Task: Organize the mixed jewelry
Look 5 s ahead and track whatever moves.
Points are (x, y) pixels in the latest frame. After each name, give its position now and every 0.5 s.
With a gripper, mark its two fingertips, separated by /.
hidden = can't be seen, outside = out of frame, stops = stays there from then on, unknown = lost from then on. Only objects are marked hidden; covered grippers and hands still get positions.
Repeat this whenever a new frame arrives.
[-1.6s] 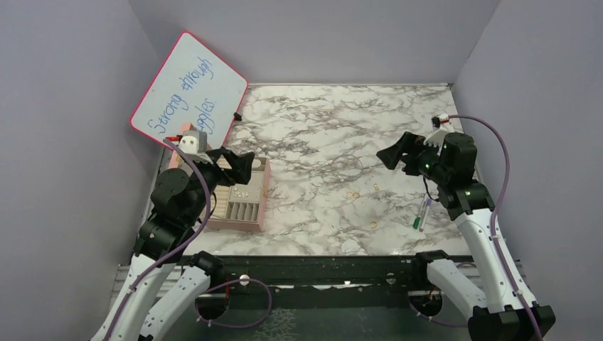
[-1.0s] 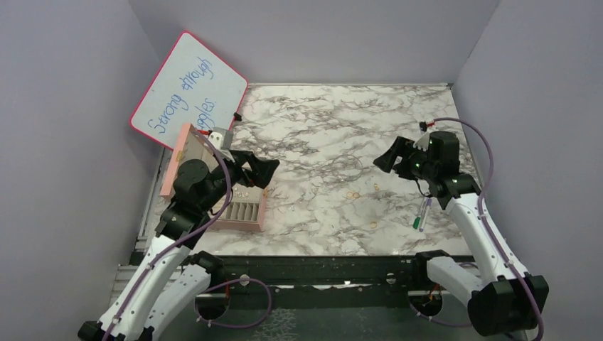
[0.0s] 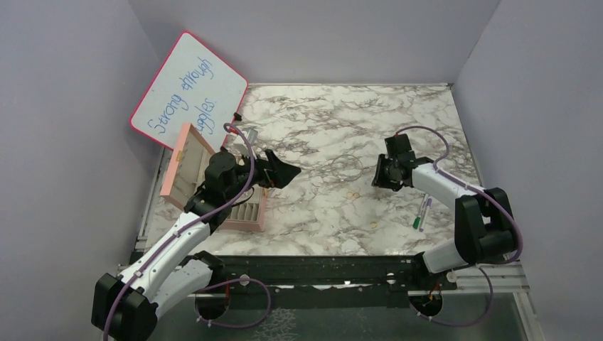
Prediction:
small gold earring: (376, 187) (376, 187) (376, 187) (372, 184) (349, 165) (342, 151) (344, 153) (345, 154) (345, 154) (345, 157) (346, 159)
robot's left gripper: (282, 165)/(300, 168) (281, 168)/(299, 170) (282, 169)/(295, 170) (280, 172)/(297, 172) (287, 169)/(305, 165) (325, 163)/(334, 161) (344, 158)/(346, 157) stops
robot's right gripper: (374, 183)/(379, 185) (375, 179)/(378, 180) (377, 181)/(377, 181) (375, 179)/(375, 179) (346, 164)/(346, 164) (345, 148)/(345, 148) (347, 148)/(347, 148) (347, 150)/(347, 150) (347, 150)/(347, 150) (345, 154)/(345, 154) (346, 158)/(346, 158)

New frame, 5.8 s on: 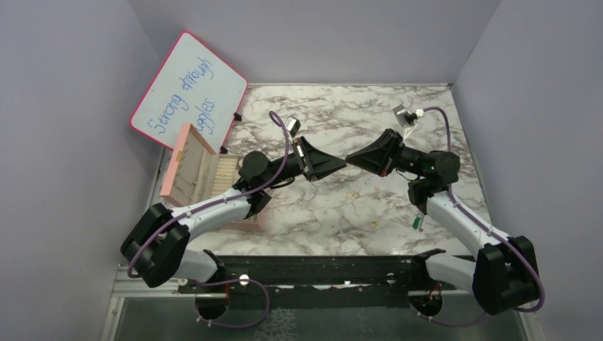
small gold earring: (345, 161) (342, 163) (331, 166) (292, 175) (253, 183) (244, 188) stops
robot's left gripper: (345, 161)/(345, 160) (345, 160)/(345, 160) (333, 160)/(333, 160) (297, 162)/(298, 162) (250, 181)/(251, 181) (243, 186)/(245, 186) (244, 186)/(245, 186) (245, 187)/(246, 187) (245, 188)/(247, 188) (246, 188)/(251, 188) (244, 187)/(254, 186)
robot's right gripper: (347, 158)/(347, 158) (346, 159)/(346, 159) (349, 159)/(348, 154) (346, 160)/(349, 159) (340, 174)/(343, 175) stops

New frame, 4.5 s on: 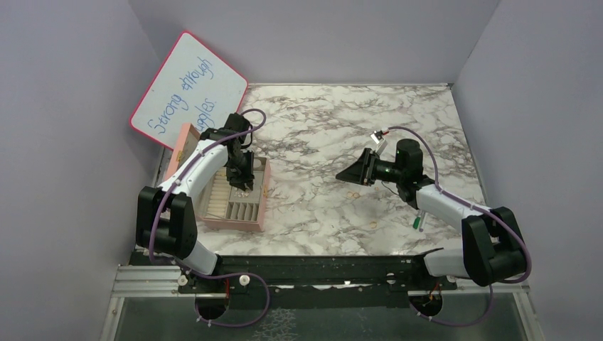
small gold earring: (378, 190) (378, 190) hidden hidden hidden hidden hidden (357, 179) (332, 175) (328, 173) (330, 170)
robot's left gripper: (246, 188)/(252, 188) (243, 185)/(256, 183) (260, 155)/(283, 155) (302, 169)/(320, 173) (308, 179)/(326, 182) (308, 181)/(325, 183) (308, 182)/(325, 184) (307, 182)/(325, 184) (306, 167)/(326, 175) (314, 160)/(330, 167) (321, 158)/(332, 170)
robot's right gripper: (337, 175)/(340, 177) (339, 176)/(342, 177) (350, 190)/(359, 192) (370, 188)/(378, 189) (375, 188)/(379, 188) (375, 185)/(377, 186) (376, 185)/(377, 185) (372, 183)/(372, 183) (334, 175)/(334, 175) (329, 172)/(329, 172) (333, 167)/(333, 167)

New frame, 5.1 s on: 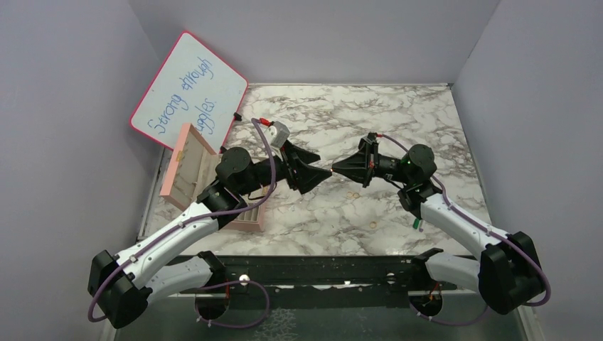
small gold earring: (331, 170) (331, 170) (331, 170) (331, 171) (330, 171) hidden (251, 184) stops
robot's left gripper: (321, 157)/(331, 171) (327, 163)/(332, 178) (331, 169)/(333, 177) (332, 172)/(332, 172) (329, 171)/(329, 171) (305, 172)/(305, 172) (264, 180)/(264, 180) (250, 183)/(250, 183) (247, 181)/(247, 181) stops
robot's right gripper: (333, 167)/(333, 167) (332, 167)/(332, 167) (331, 167)/(331, 167) (332, 167)/(332, 167) (333, 161)/(330, 171) (339, 173)/(337, 183) (339, 188)/(340, 196) (341, 179)/(344, 186) (343, 176)/(348, 181) stops

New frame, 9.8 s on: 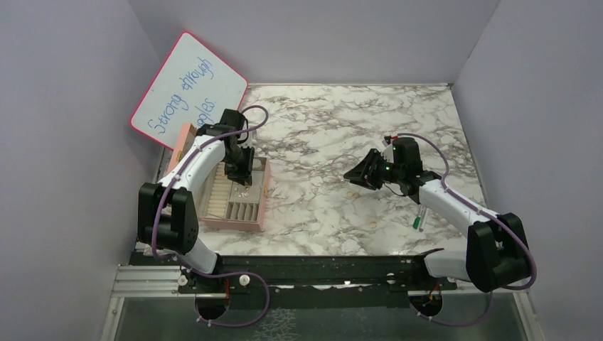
gold ring: (373, 224) (373, 224) (373, 224) (373, 224) (373, 224) (373, 224) (373, 224) (370, 218) (345, 202) (331, 196) (330, 193)
robot's left gripper: (246, 183)/(252, 183) (248, 184)/(251, 184) (248, 184)/(254, 184) (243, 168)/(256, 169) (230, 155)/(257, 157) (235, 149)/(261, 151) (249, 157)/(270, 160) (264, 166)/(281, 167) (309, 188)/(324, 188) (326, 188)/(333, 188) (329, 189)/(330, 189)
robot's right gripper: (346, 175)/(350, 179) (346, 175)/(350, 179) (346, 175)/(351, 179) (356, 179)/(363, 183) (373, 195)/(381, 198) (373, 215)/(381, 218) (374, 221)/(377, 222) (375, 220)/(375, 220) (346, 200)/(346, 200) (333, 194)/(333, 194) (332, 192)/(332, 192)

